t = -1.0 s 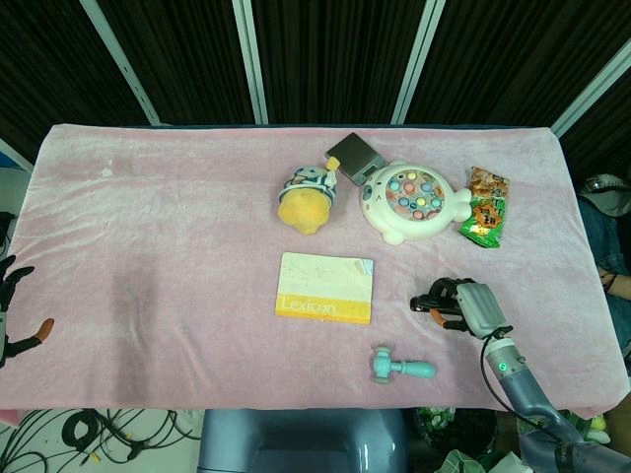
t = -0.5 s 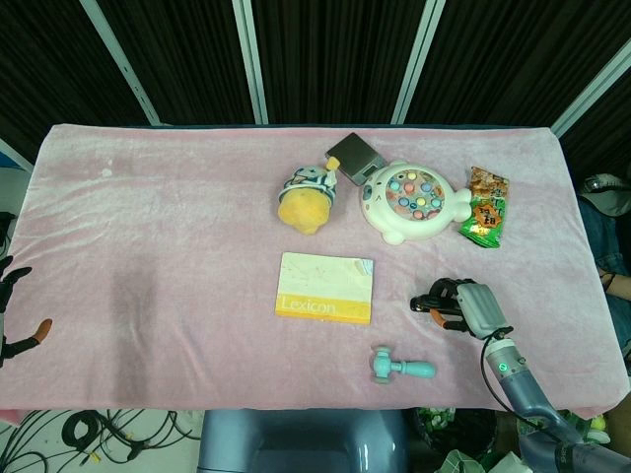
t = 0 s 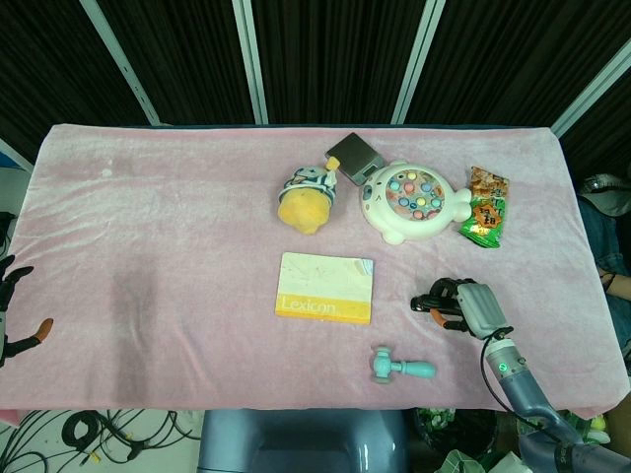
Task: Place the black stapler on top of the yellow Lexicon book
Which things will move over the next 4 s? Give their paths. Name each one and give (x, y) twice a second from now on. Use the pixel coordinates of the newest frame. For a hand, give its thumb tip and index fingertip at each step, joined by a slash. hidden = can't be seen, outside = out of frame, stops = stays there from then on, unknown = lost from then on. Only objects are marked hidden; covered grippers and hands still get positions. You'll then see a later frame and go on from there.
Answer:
black stapler: (437, 304) (435, 303) (414, 289) (378, 273) (339, 278) (330, 281) stops
right robot hand: (432, 309)/(430, 296) (430, 309)/(428, 296) (408, 295)/(406, 281) (370, 278)/(368, 264) (330, 283)/(328, 269) (320, 286)/(319, 271) (320, 286)/(317, 268) (325, 287)/(320, 256) (332, 289)/(326, 246)

